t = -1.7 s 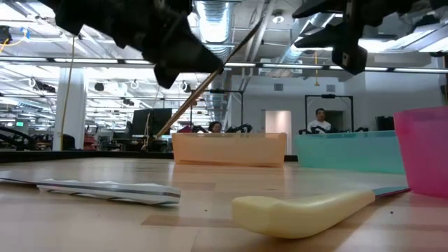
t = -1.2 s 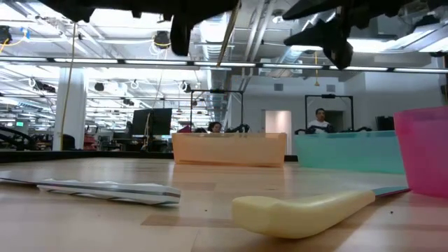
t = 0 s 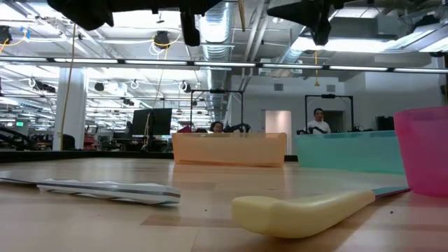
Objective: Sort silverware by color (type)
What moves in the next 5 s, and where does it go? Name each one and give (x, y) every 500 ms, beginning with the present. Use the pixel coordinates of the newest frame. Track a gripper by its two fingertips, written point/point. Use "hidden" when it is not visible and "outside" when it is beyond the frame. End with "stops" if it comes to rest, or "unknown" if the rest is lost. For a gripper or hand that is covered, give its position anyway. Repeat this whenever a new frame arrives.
thin wooden knife: (242, 10) (243, 13) (250, 14) (258, 15) (267, 14) (280, 10) (285, 15) (283, 24) (274, 51) (259, 74) (241, 87)
robot's left gripper: outside outside outside outside outside outside outside (264, 38)/(268, 25) (236, 39)/(239, 27) outside outside
robot's right gripper: outside/(268, 13) outside/(260, 16) outside/(259, 16) outside/(259, 13) outside/(261, 24) (262, 3)/(263, 14) (270, 14)/(270, 17) (265, 21)/(266, 23) (263, 53)/(264, 54) (235, 62)/(235, 63) (227, 81)/(228, 82)

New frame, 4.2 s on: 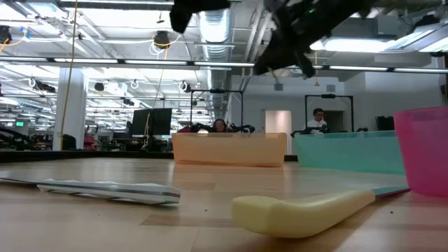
thin wooden knife: (270, 66) (252, 79) (234, 92) (236, 113) (236, 126) (231, 136) hidden hidden hidden hidden hidden
robot's left gripper: (230, 5)/outside outside outside outside outside outside (167, 7)/outside (147, 28)/(145, 17) (146, 28)/(143, 17) (164, 42)/(162, 28) (167, 44)/(167, 31)
robot's right gripper: (255, 68)/(256, 69) (230, 62)/(231, 63) (224, 100)/(225, 100) (234, 128)/(235, 128) (246, 137)/(247, 137) (247, 150)/(248, 150) (249, 159)/(250, 158) (250, 159)/(253, 159) (239, 144)/(244, 144) (222, 72)/(228, 76) outside

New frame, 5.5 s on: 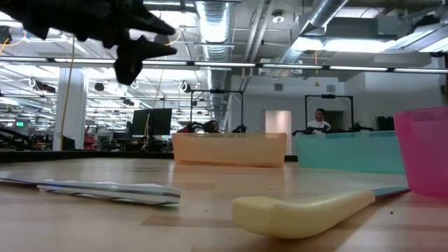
robot's left gripper: (175, 51)/(175, 36) outside outside outside outside (138, 113)/(94, 103) (100, 124)/(59, 114) (102, 118)/(61, 115) (106, 142)/(55, 143) (114, 170)/(66, 180) (113, 208)/(54, 221)
robot's right gripper: outside outside outside outside outside outside outside outside outside/(345, 1) outside/(346, 2) outside/(350, 9)

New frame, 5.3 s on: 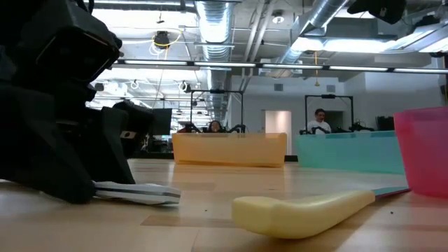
knife with white and silver handle: (90, 190) (96, 189) (96, 185) (119, 147) (164, 35) hidden hidden hidden hidden hidden hidden
robot's left gripper: (105, 223)/(67, 234) (105, 232)/(100, 234) (114, 208)/(111, 209) (160, 173)/(159, 172) (269, 42)/(271, 39) outside outside outside outside outside outside
robot's right gripper: outside/(351, 11) outside/(351, 11) outside/(343, 6) (330, 4)/(332, 21) outside/(323, 16) outside outside outside outside outside outside

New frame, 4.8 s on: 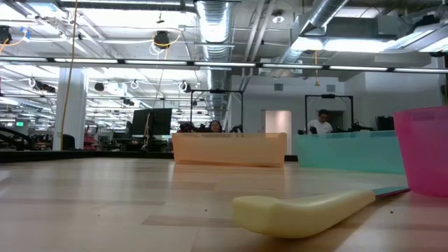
knife with white and silver handle: hidden (198, 1) (204, 4) (214, 8) (236, 21) (260, 50) (283, 80) (313, 83) (328, 94) (338, 107) (348, 121)
robot's left gripper: outside outside outside outside (233, 13)/outside (216, 41)/(227, 26) (201, 49)/(211, 35) (195, 54)/(205, 41) (194, 53)/(204, 40) (184, 59)/(194, 48) (183, 59)/(193, 50)
robot's right gripper: outside outside outside outside outside (262, 14)/(263, 16) (273, 48)/(275, 50) (292, 56)/(294, 57) (302, 81)/(303, 82) (309, 101)/(309, 101) (322, 113)/(323, 113)

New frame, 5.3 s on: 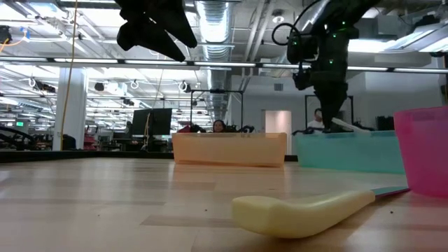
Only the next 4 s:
knife with white and silver handle: (354, 129) (352, 138) (351, 142) hidden hidden hidden hidden hidden hidden
robot's left gripper: (183, 60)/(194, 50) (183, 60)/(194, 50) (183, 59)/(194, 50) (183, 59)/(194, 50) (183, 59)/(194, 50) (193, 51)/(203, 39) (206, 37)/(217, 20) stops
robot's right gripper: (326, 123)/(327, 123) (325, 133)/(326, 134) (311, 133)/(312, 134) (310, 133)/(312, 134) (307, 119)/(311, 122) (297, 31)/(297, 40) outside/(308, 4) (331, 50)/(302, 61) (370, 114)/(326, 116)

